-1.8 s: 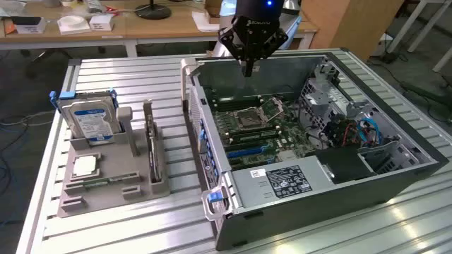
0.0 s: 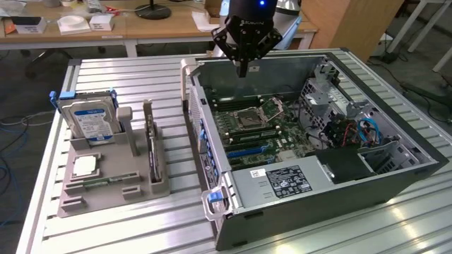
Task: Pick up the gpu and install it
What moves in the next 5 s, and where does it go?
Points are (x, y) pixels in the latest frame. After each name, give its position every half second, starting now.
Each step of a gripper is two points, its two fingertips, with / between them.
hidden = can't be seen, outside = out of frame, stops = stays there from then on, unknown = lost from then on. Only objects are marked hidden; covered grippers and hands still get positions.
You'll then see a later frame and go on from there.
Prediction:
gripper: (240, 77)/(240, 77) (238, 77)/(238, 77) (235, 77)/(235, 77) (232, 77)/(232, 77) (230, 77)/(229, 77) (227, 78)/(227, 78) (225, 78)/(225, 78) (222, 78)/(222, 78) (220, 78)/(220, 78) (218, 79)/(217, 79) (215, 79)/(215, 79)

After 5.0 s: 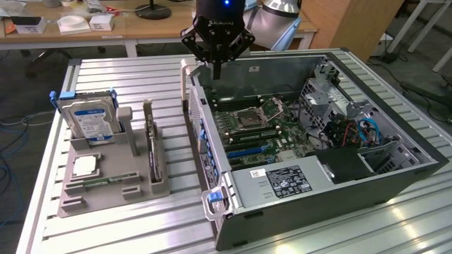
gripper: (215, 79)/(215, 79) (213, 79)/(213, 79) (210, 79)/(210, 79) (208, 80)/(208, 80) (205, 80)/(205, 80) (202, 80)/(202, 80) (199, 80)/(199, 80) (197, 81)/(196, 81) (194, 81)/(193, 81) (190, 81)/(190, 81) (187, 81)/(187, 81)

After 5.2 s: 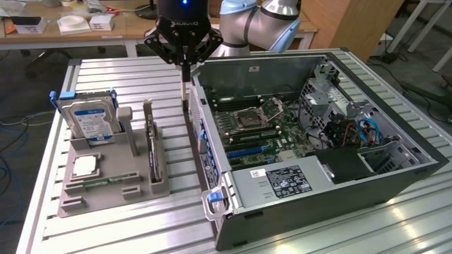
gripper: (186, 81)/(186, 81) (183, 82)/(183, 82) (180, 82)/(180, 82) (176, 83)/(176, 83) (172, 83)/(172, 83) (168, 83)/(167, 83) (164, 84)/(164, 84) (160, 84)/(160, 84) (156, 84)/(156, 84) (152, 85)/(152, 85) (147, 85)/(147, 85)

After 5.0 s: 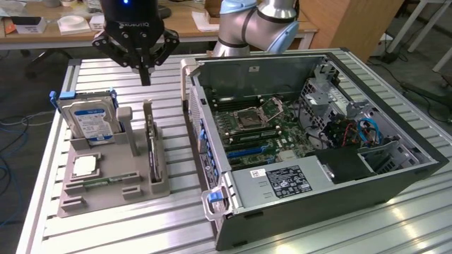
gripper: (147, 85)/(147, 85) (142, 86)/(142, 86) (137, 86)/(137, 86) (132, 87)/(132, 87) (132, 87)/(132, 87) (132, 87)/(132, 87) (131, 87)/(131, 87) (136, 87)/(127, 88) (142, 86)/(120, 87) stops

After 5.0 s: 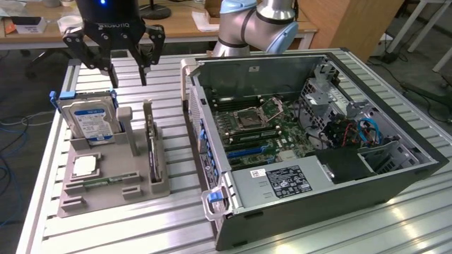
gripper: (143, 85)/(118, 88) (143, 85)/(117, 88) (143, 85)/(117, 89) (143, 87)/(117, 90) (142, 88)/(116, 91) (142, 89)/(116, 92) (142, 90)/(116, 93) (142, 93)/(116, 96) (143, 96)/(116, 98) (143, 97)/(117, 99) (143, 100)/(118, 102)

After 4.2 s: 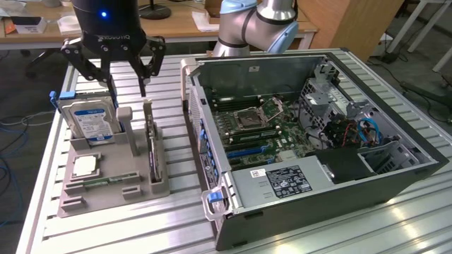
gripper: (143, 96)/(117, 99) (143, 98)/(117, 100) (143, 100)/(118, 102) (144, 101)/(118, 103) (144, 102)/(118, 104) (144, 104)/(119, 106) (144, 105)/(119, 107) (145, 106)/(119, 109) (145, 109)/(120, 111) stops

